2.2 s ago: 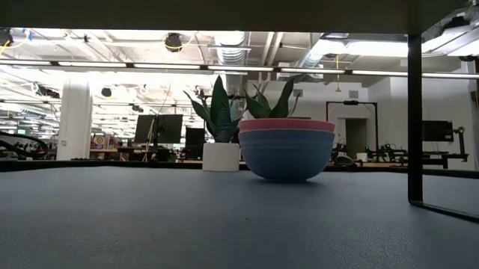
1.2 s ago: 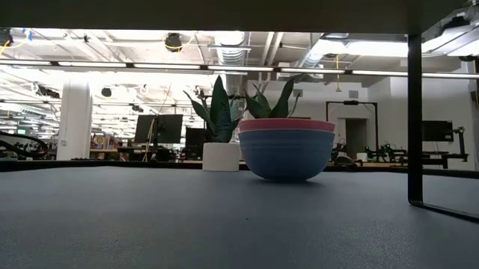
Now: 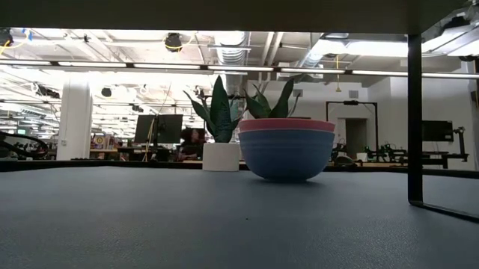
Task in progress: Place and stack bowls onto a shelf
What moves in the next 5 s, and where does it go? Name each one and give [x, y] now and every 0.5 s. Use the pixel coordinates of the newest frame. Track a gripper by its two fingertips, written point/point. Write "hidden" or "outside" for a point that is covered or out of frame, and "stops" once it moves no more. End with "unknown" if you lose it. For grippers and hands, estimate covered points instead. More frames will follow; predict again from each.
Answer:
blue bowl: [287, 155] [287, 155] [287, 155] [287, 155] [287, 155] [287, 155] [287, 155] [283, 151] [277, 133] [258, 145] [252, 149]
pink bowl: [287, 145] [287, 145] [287, 145] [287, 145] [287, 145] [286, 145] [286, 145] [283, 141] [279, 71] [275, 25] hidden
robot's right gripper: outside outside outside outside [309, 49]/[314, 53] [299, 125]/[309, 126] [298, 134]/[306, 135] [300, 131]/[300, 131] [298, 79]/[299, 80] [307, 50]/[307, 51] outside

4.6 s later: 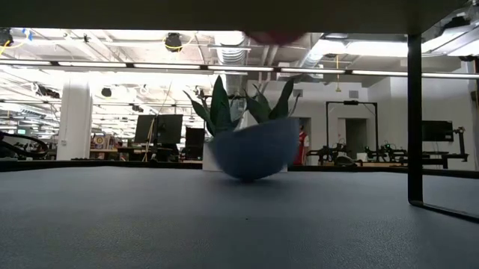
blue bowl: [254, 149] [252, 149] [253, 149] [261, 151] [271, 151] [267, 152] stops
robot's right gripper: [298, 33]/[299, 34] outside outside outside outside outside outside outside outside outside outside

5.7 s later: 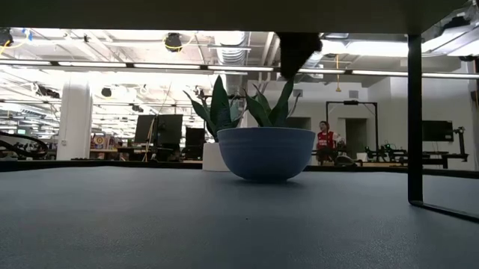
blue bowl: [266, 155] [265, 154] [263, 154] [261, 136] [257, 111] hidden hidden hidden hidden hidden hidden
robot's right gripper: [284, 75]/[289, 78] [275, 126]/[287, 130] [283, 150]/[297, 154] [288, 152]/[289, 152] [269, 82]/[270, 82] outside outside outside outside outside outside

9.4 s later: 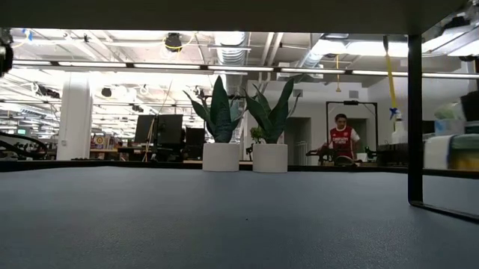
robot's left gripper: outside outside [111, 26]/[105, 5] [110, 36]/[105, 17] [111, 55]/[109, 41] [102, 78]/[96, 58] [83, 95]/[72, 75] [31, 15]/outside outside [90, 33]/[53, 13] [108, 46]/[80, 28]
robot's right gripper: outside outside/[377, 9] [378, 45]/[373, 55] [390, 40]/[381, 53] [383, 61]/[376, 69] [375, 69]/[371, 75] [374, 69]/[370, 77] [386, 45]/[377, 55] [392, 52]/[382, 62] [387, 59]/[378, 66] [381, 66]/[374, 73]

